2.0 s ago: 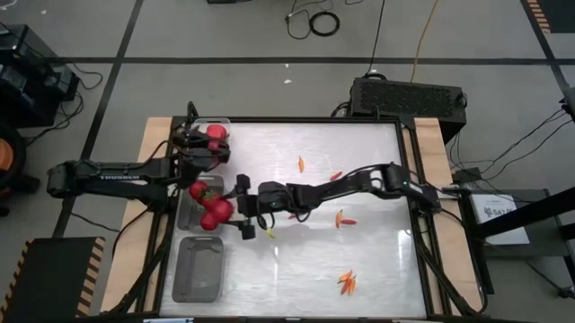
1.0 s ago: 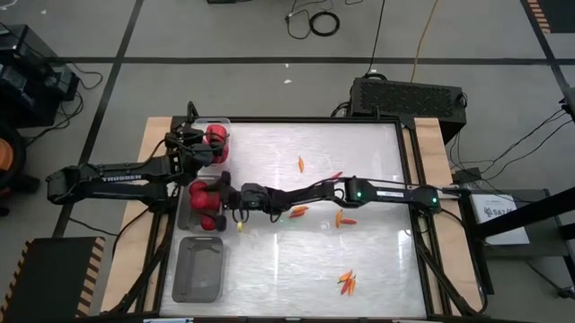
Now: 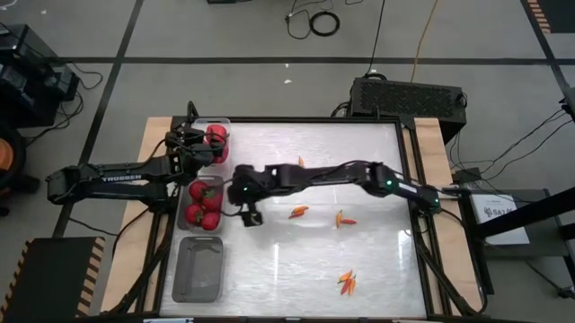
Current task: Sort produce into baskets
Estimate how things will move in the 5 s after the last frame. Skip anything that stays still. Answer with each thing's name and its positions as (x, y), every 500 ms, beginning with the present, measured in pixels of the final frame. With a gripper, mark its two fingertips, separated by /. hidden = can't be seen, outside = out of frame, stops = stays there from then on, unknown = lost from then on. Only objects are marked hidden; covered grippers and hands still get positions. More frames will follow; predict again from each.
robot's left gripper: (190, 124)/(212, 129) (221, 126)/(239, 136) (258, 147)/(269, 168) (299, 190)/(301, 214) (311, 196)/(314, 218) (309, 196)/(312, 213) (307, 201)/(310, 213) (310, 207)/(310, 208) (297, 223)/(297, 223) (234, 252)/(234, 253) (219, 264)/(220, 265)
robot's right gripper: (235, 213)/(232, 189) (295, 200)/(292, 175) (334, 198)/(333, 172) (337, 228)/(339, 206) (335, 230)/(339, 208) (336, 233)/(339, 210) (335, 231)/(338, 208) (335, 230)/(338, 207) (332, 227)/(337, 205) (320, 244)/(320, 220) (325, 260)/(324, 234)

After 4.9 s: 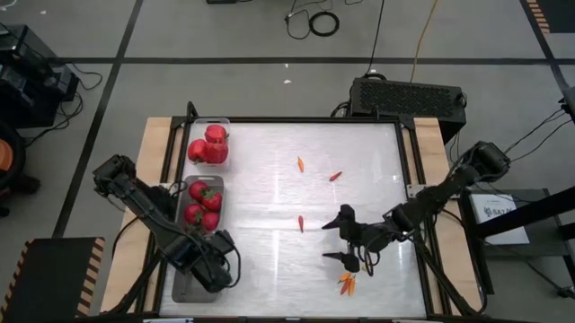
orange chili pepper: (345, 276) (345, 276) (345, 276) (345, 276) (345, 276) (345, 277) (347, 277) (348, 278) (343, 273) (335, 266) hidden
robot's left gripper: (222, 262)/(222, 262) (214, 262)/(215, 263) (230, 264)/(233, 273) (318, 278)/(317, 289) (342, 279)/(340, 289) (341, 274)/(339, 288) (342, 273)/(342, 290) (342, 278)/(342, 281) (342, 273)/(342, 274) (303, 268)/(303, 268) (223, 259)/(223, 259)
robot's right gripper: (323, 255)/(322, 229) (332, 269)/(331, 243) (335, 271)/(334, 245) (340, 274)/(339, 249) (355, 276)/(357, 253) (355, 275)/(358, 252) (354, 274)/(357, 252) (354, 274)/(357, 252) (353, 272)/(357, 250) (349, 264)/(353, 242) (348, 262)/(353, 239)

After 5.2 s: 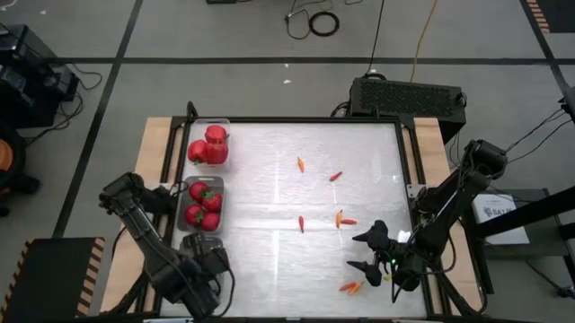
robot's left gripper: (214, 264)/(214, 264) (203, 267)/(204, 267) (205, 263)/(207, 268) (264, 247)/(265, 258) (320, 233)/(319, 242) (340, 210)/(344, 227) (339, 214)/(343, 230) (337, 216)/(341, 229) (337, 218)/(338, 222) (337, 216)/(337, 216) (313, 223)/(313, 223)
robot's right gripper: (348, 262)/(353, 239) (341, 271)/(346, 248) (341, 272)/(344, 249) (341, 273)/(344, 249) (346, 277)/(348, 253) stops

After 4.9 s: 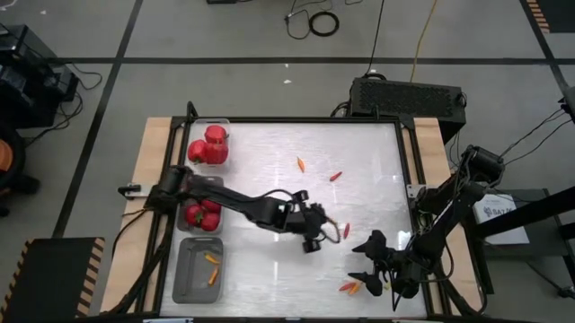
orange chili pepper: (331, 222) hidden hidden hidden hidden hidden (196, 256) stops
robot's left gripper: (323, 219)/(323, 219) (263, 247)/(263, 247) (206, 264)/(206, 265) (193, 271)/(193, 272) (200, 264)/(204, 275) (237, 277)/(241, 287) (316, 283)/(315, 296) (345, 294)/(345, 307) (347, 284)/(348, 296) (344, 285)/(345, 297) (342, 284)/(343, 295)
robot's right gripper: (348, 274)/(352, 251) (349, 275)/(349, 250) (338, 272)/(340, 247) (337, 275)/(337, 250) (350, 290)/(346, 263) (354, 294)/(351, 267) (354, 294)/(351, 267) (354, 291)/(352, 265) stops

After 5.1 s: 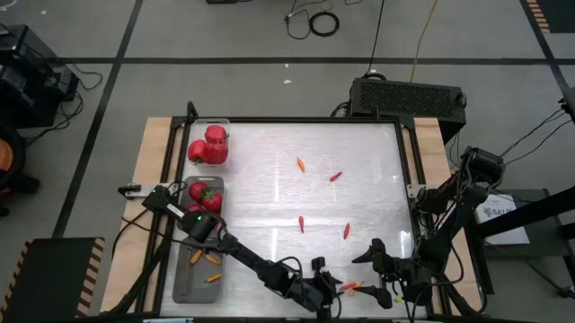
red chili pepper: (348, 286) (349, 284) (335, 274) hidden hidden hidden hidden hidden (196, 270) stops
robot's left gripper: (342, 285)/(343, 294) (341, 287)/(341, 288) (332, 276)/(332, 277) (270, 270)/(270, 270) (218, 272)/(218, 272) (194, 262)/(194, 262) (196, 258)/(197, 266) (244, 258)/(244, 269) (316, 208)/(316, 218) (338, 181)/(342, 189) (336, 168)/(344, 180)
robot's right gripper: (353, 288)/(352, 263) (353, 288)/(352, 263) (353, 288)/(352, 263) (352, 286)/(352, 261) (345, 278)/(347, 253) (342, 275)/(344, 250) (341, 272)/(344, 248) (330, 248)/(335, 225) (340, 230)/(350, 210) (357, 236)/(367, 217) (358, 237)/(368, 218)

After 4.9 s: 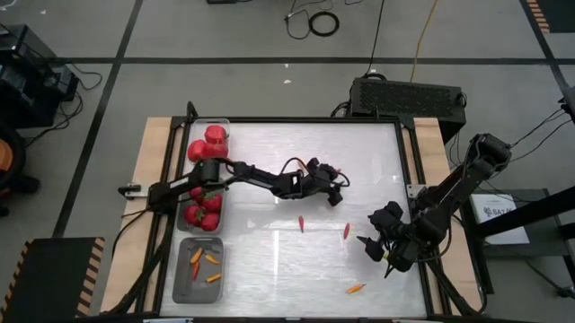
red chili pepper: (336, 175) (336, 175) (335, 179) (331, 189) hidden hidden hidden hidden hidden (200, 270) (200, 270)
robot's left gripper: (337, 170)/(344, 181) (334, 172)/(341, 183) (338, 180)/(338, 181) (319, 201)/(320, 203) (236, 221)/(236, 223) (205, 257)/(205, 259) (202, 257)/(203, 260) (206, 252)/(207, 264) (255, 243)/(254, 255) (307, 229)/(302, 239) (308, 220)/(302, 228)
robot's right gripper: (358, 236)/(368, 217) (358, 237)/(368, 218) (357, 239)/(367, 220) (355, 237)/(364, 218) (340, 244)/(347, 222) (322, 248)/(328, 225) (316, 249)/(322, 226) (316, 250)/(322, 226) (317, 253)/(321, 229) (325, 264)/(328, 240) (328, 264)/(331, 240)

